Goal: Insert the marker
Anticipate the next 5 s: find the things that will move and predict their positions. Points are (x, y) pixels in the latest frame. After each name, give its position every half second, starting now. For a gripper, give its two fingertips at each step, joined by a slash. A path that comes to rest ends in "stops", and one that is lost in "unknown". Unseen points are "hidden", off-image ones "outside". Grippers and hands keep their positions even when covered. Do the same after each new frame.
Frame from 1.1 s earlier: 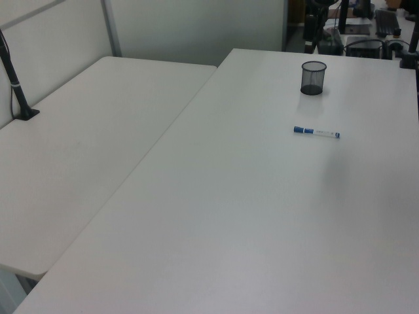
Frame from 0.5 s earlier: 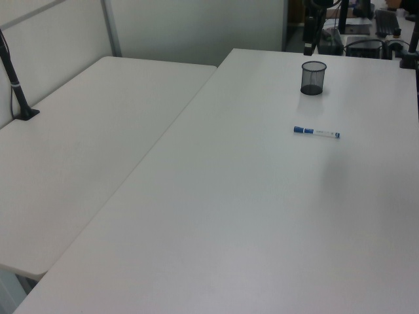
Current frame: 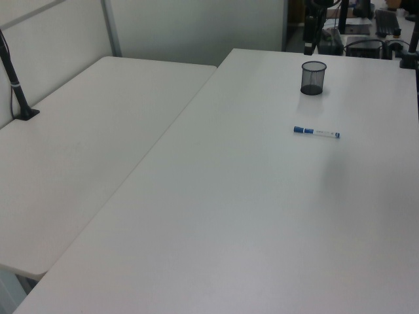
blue and white marker: (316, 132) (316, 132) (316, 132) (316, 132) (316, 132) (314, 133) (311, 85) (310, 51) (304, 42) (305, 56) (309, 63)
gripper: (316, 42)/(308, 54) (317, 42)/(314, 55) (314, 73)/(311, 88) (308, 103)/(301, 118) (305, 120)/(295, 133) (298, 128)/(296, 131) (297, 76)/(294, 78) (302, 34)/(298, 36) (298, 25)/(295, 26) (295, 44)/(292, 45) (300, 50)/(297, 52)

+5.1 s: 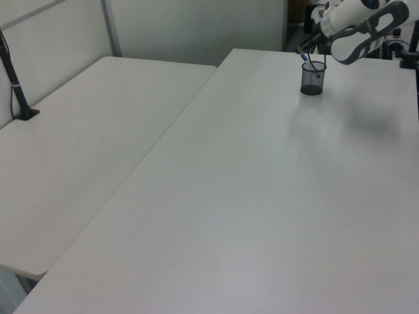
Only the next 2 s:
blue and white marker: (309, 63) (312, 73) stops
gripper: (300, 50)/(297, 52) (309, 33)/(295, 41) (309, 21)/(292, 29) (314, 39)/(298, 49) (311, 48)/(300, 60)

